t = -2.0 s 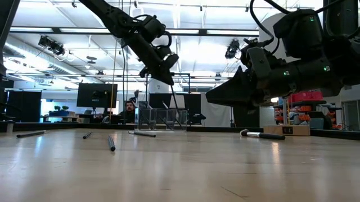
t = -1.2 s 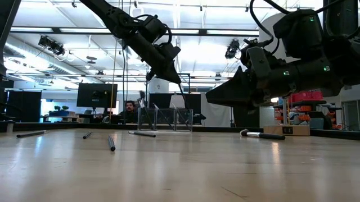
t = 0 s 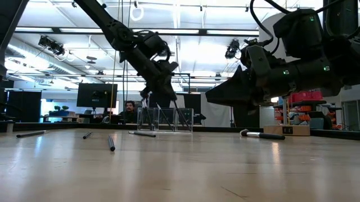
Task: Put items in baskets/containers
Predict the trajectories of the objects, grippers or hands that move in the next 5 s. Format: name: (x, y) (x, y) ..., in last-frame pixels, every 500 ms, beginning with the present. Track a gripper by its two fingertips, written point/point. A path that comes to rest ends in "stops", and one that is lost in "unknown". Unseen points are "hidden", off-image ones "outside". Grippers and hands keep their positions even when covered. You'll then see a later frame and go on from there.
long black eyeshadow brush: (88, 135) (88, 135) (88, 135) (88, 135) (88, 135) (88, 135) (88, 135) (88, 135) (85, 135) (82, 135) (78, 134)
robot's left gripper: (175, 99)/(176, 98) (175, 100)/(180, 97) (180, 76)/(184, 73) (175, 51)/(178, 48) (157, 75)/(160, 73) (94, 110)/(98, 110) (77, 123)/(90, 120) (88, 130)/(102, 127) (87, 135)/(94, 134) (89, 136)/(89, 136) (108, 127)/(108, 127)
robot's right gripper: (206, 95)/(207, 99) (205, 94)/(207, 98) (205, 94)/(206, 98) (202, 91)/(204, 96) (197, 101)/(200, 107) (181, 99)/(187, 103) (181, 101)/(187, 104) (181, 101)/(187, 104) (181, 101)/(187, 104) (181, 101)/(187, 104) (182, 103)/(187, 106)

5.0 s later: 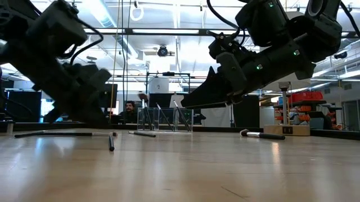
long black eyeshadow brush: (78, 134) (89, 132) (89, 132) (89, 132) (89, 133) (88, 134) (92, 134) (98, 134) (99, 134) (99, 134) (102, 128)
robot's left gripper: (108, 127)/(108, 127) (114, 112)/(117, 111) (104, 126)/(104, 126) (97, 133)/(96, 133) (94, 137)/(93, 137) (93, 139)/(93, 139) (97, 133)/(97, 133) (107, 121)/(107, 121) (109, 131)/(106, 132) (104, 145)/(104, 145) (107, 137)/(107, 137)
robot's right gripper: (182, 103)/(187, 106) (183, 104)/(186, 107) (179, 95)/(183, 100) (178, 90)/(182, 96) (176, 86)/(180, 93) (176, 85)/(180, 92) (176, 86)/(180, 93) (176, 86)/(180, 93) (175, 83)/(180, 90) (175, 82)/(179, 89) (180, 88)/(181, 98)

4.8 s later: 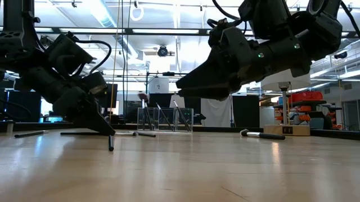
long black eyeshadow brush: (99, 134) (106, 119) (134, 79) (137, 62) (159, 61) (187, 59) (195, 83) (191, 96) (186, 105) (181, 113) (181, 113)
robot's left gripper: (104, 143)/(104, 143) (116, 125)/(116, 125) (142, 76)/(142, 76) (155, 53)/(155, 53) (156, 56)/(155, 53) (159, 68)/(156, 58) (158, 78)/(157, 68) (158, 77)/(157, 68) (158, 77)/(158, 68) (156, 59)/(154, 47) (129, 13)/outside
robot's right gripper: (178, 85)/(180, 94) (182, 93)/(183, 102) (166, 83)/(171, 91) (161, 40)/(163, 47) (170, 55)/(170, 56) (201, 43)/(201, 44) (199, 77)/(199, 77) (196, 92)/(196, 92) (184, 93)/(185, 93) (181, 62)/(184, 65) (219, 55)/(219, 61)

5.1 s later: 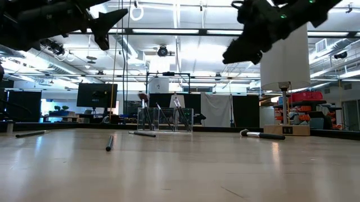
thick black powder brush: (263, 135) (263, 135) (263, 135) (263, 135) (263, 135) (263, 135) (263, 135) (263, 135) (252, 116) (233, 67) (234, 28)
robot's left gripper: (128, 11)/outside (128, 12)/outside (128, 12)/outside (129, 12)/outside (129, 12)/outside (129, 12)/outside (129, 13)/outside (130, 15)/outside (130, 25)/(126, 17) (150, 39)/(143, 26) (199, 28)/(197, 11)
robot's right gripper: (224, 57)/(224, 62) (234, 53)/(233, 59) (241, 44)/(239, 52) (238, 37)/(235, 45) (276, 88)/(276, 91) (261, 108)/(268, 110) (263, 137)/(270, 136) (262, 142)/(263, 142) (250, 126)/(251, 127) (227, 56)/(227, 58) (232, 15)/(232, 18)

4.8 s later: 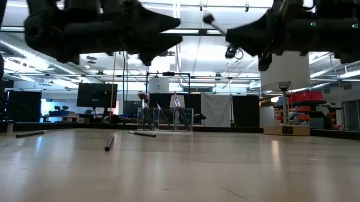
thick black powder brush: (229, 36) (240, 14) (246, 2) (240, 3) (238, 5) (238, 8) (236, 13) (232, 17) (214, 31) (182, 64) (172, 90)
robot's left gripper: (181, 39)/(178, 23) (218, 15)/outside (229, 11)/outside outside outside outside outside outside (214, 15)/(215, 13) (181, 58)/(183, 58) (173, 81)/(174, 80)
robot's right gripper: (227, 34)/(227, 36) (239, 2)/(238, 5) outside outside (237, 1)/(236, 4) (236, 5)/(236, 7) (235, 19)/(233, 24) (235, 25)/(233, 38) (238, 56)/(236, 67) (240, 69)/(239, 77) (239, 68)/(239, 75)

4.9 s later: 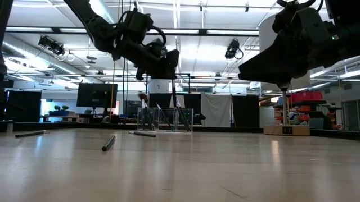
thick black powder brush: (174, 89) (164, 93) (154, 98) (146, 104) (146, 110) (146, 112) (146, 113) (146, 113) (146, 113) hidden hidden
robot's left gripper: (174, 77)/(176, 76) (172, 84)/(173, 84) (153, 76)/(155, 76) (146, 91)/(148, 90) (143, 95)/(148, 93) (144, 76)/(151, 74) (152, 62)/(157, 60) (132, 87)/(137, 84) (121, 95)/(126, 91) (118, 92)/(122, 87) (118, 90)/(123, 85)
robot's right gripper: (239, 69)/(239, 76) (239, 68)/(239, 75) (237, 68)/(237, 75) (236, 66)/(236, 73) (236, 65)/(236, 73) (236, 65)/(236, 73) (230, 62)/(230, 71) (171, 76)/(179, 84) (133, 115)/(146, 117) (139, 122)/(151, 123) (138, 145)/(144, 144)

